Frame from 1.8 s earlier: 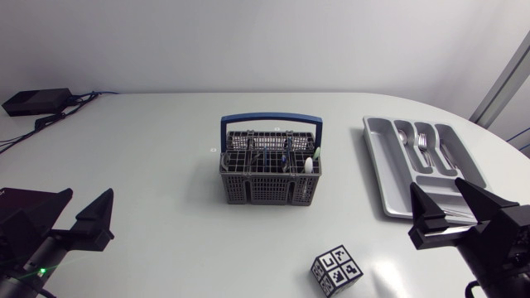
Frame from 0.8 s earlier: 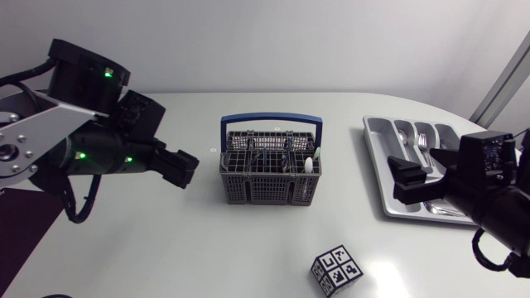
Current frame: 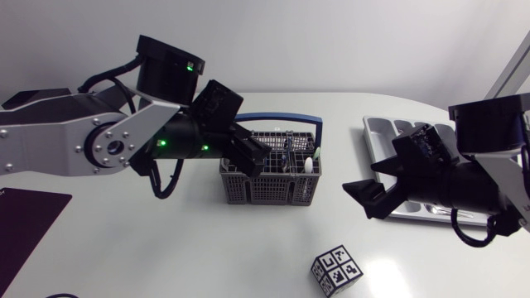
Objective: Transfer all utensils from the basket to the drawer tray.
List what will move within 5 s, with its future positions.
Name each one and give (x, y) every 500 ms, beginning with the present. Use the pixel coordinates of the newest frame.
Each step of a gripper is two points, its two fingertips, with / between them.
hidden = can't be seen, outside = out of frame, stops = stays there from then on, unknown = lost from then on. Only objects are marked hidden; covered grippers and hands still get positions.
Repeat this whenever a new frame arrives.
blue straw: (266, 166) hidden hidden (265, 142) (274, 141) (282, 146) (288, 155) (296, 154) (390, 128) (404, 158) (390, 180)
robot's left gripper: (248, 137)/(269, 153) (264, 144)/(276, 154) (268, 153)/(270, 154) (264, 119)/(264, 119) (267, 90)/(267, 90) (281, 116)/(281, 116) (278, 111)/(280, 111) (243, 50)/(265, 42) (220, 80)/(248, 91) (240, 137)/(263, 158) (245, 140)/(265, 163)
robot's right gripper: (336, 187)/(366, 166) (335, 187)/(365, 166) (333, 188)/(362, 167) (327, 191)/(355, 168) (302, 175)/(331, 145) (273, 177)/(292, 151) (277, 170)/(279, 167) (292, 175)/(293, 174) (395, 141)/(396, 141) (397, 164)/(398, 164) (376, 170)/(401, 172)

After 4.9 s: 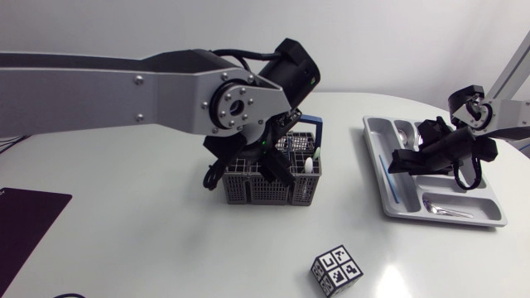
metal spoon: hidden hidden hidden hidden hidden (272, 145) (279, 156) (290, 164) (302, 166) (313, 168) (385, 189)
robot's left gripper: (245, 141)/(265, 164) (244, 145)/(260, 164) (245, 153)/(254, 164) (249, 157)/(249, 158) (246, 138)/(246, 138) (241, 107)/(242, 107) (255, 131)/(256, 131) (263, 142)/(263, 143) (259, 139)/(265, 141) (225, 97)/(254, 102) (201, 126)/(226, 136)
robot's right gripper: (382, 170)/(405, 172) (346, 157)/(370, 149) (325, 195)/(342, 170) (325, 195)/(341, 169) (323, 196)/(339, 169) (318, 195)/(335, 166) (288, 178)/(309, 145) (269, 173)/(284, 151) (273, 165)/(274, 163) (292, 177)/(292, 177) (377, 195)/(377, 195)

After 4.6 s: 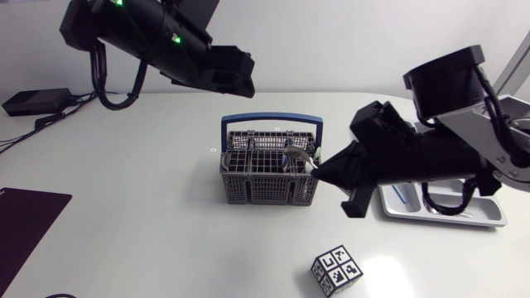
metal spoon: (316, 169) (402, 194) (433, 203) (450, 209) stops
robot's left gripper: (219, 93)/(248, 99) (197, 128)/(222, 139) (192, 139)/(216, 152) (189, 149)/(213, 162) (191, 151)/(215, 165) (195, 161)/(217, 175) (195, 159)/(216, 173) (193, 163)/(211, 180) (188, 167)/(204, 183) stops
robot's right gripper: (308, 175)/(308, 175) (394, 199)/(394, 199) (444, 204)/(444, 203) (452, 206)/(452, 205) (451, 189)/(456, 169) (360, 172)/(370, 151) (289, 172)/(305, 152) (240, 168)/(261, 155) (219, 161)/(241, 153) (212, 165)/(223, 161) (216, 161)/(217, 160)

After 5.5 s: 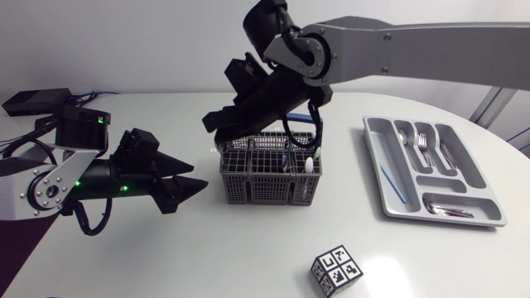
metal spoon: (225, 155) (234, 136) (331, 143) (435, 165) (475, 195) (461, 208) stops
metal spoon: (285, 169) (285, 169) (285, 169) (285, 169) (285, 169) (285, 169) hidden hidden hidden (288, 157) (294, 139)
robot's left gripper: (190, 171)/(205, 189) (193, 174)/(208, 193) (202, 171)/(217, 192) (232, 155)/(251, 174) (248, 155)/(269, 168) (267, 155)/(289, 167) (271, 160)/(289, 169) (281, 163)/(288, 167) (286, 166)/(287, 166) (290, 150)/(290, 150) (287, 108)/(287, 108)
robot's right gripper: (210, 140)/(210, 140) (227, 117)/(227, 117) (310, 91)/(310, 91) (446, 156)/(446, 156) (470, 186)/(470, 186) (444, 193)/(477, 188) (399, 177)/(435, 167) (379, 180)/(413, 170) (376, 181)/(411, 170) (374, 184)/(409, 173) (368, 173)/(401, 161)

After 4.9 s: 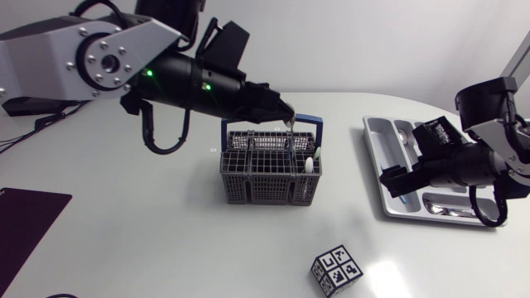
metal spoon: (291, 135) (307, 156) (319, 186) (326, 202) (336, 208) (413, 190) (465, 188) (460, 201) (458, 209) stops
robot's left gripper: (287, 115)/(287, 115) (296, 134)/(296, 134) (315, 179)/(315, 180) (319, 190)/(319, 191) (317, 175)/(330, 184) (291, 148)/(312, 159) (290, 151)/(311, 163) (290, 151)/(310, 163) (296, 154)/(314, 164) (304, 163)/(311, 167) (309, 168)/(310, 168)
robot's right gripper: (373, 178)/(407, 166) (344, 188)/(363, 160) (320, 215)/(327, 179) (312, 209)/(314, 200) (325, 216)/(326, 215) (404, 192)/(404, 192) (461, 190)/(461, 190) (465, 203)/(465, 202) (458, 208)/(484, 183) (438, 193)/(469, 164) (425, 194)/(455, 165)

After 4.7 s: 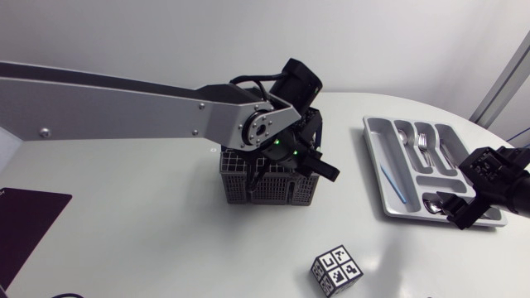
white plastic spoon: hidden hidden (307, 169) (310, 160) (313, 155) (322, 159) (348, 170) (353, 177) (358, 185) (425, 180) (454, 192)
robot's left gripper: (307, 166)/(309, 167) (312, 166)/(312, 166) (309, 158)/(309, 158) (313, 147)/(313, 147) (314, 141)/(314, 141) (322, 137)/(322, 137) (348, 159)/(348, 159) (347, 176)/(347, 176) (330, 144)/(350, 161) (279, 143)/(299, 165) (275, 145)/(294, 167)
robot's right gripper: (431, 192)/(461, 163) (420, 197)/(449, 168) (413, 199)/(441, 170) (402, 202)/(429, 171) (360, 200)/(384, 165) (335, 210)/(353, 171) (327, 209)/(338, 166) (334, 192)/(336, 184) (348, 190)/(348, 189) (421, 181)/(421, 181) (473, 187)/(473, 187)

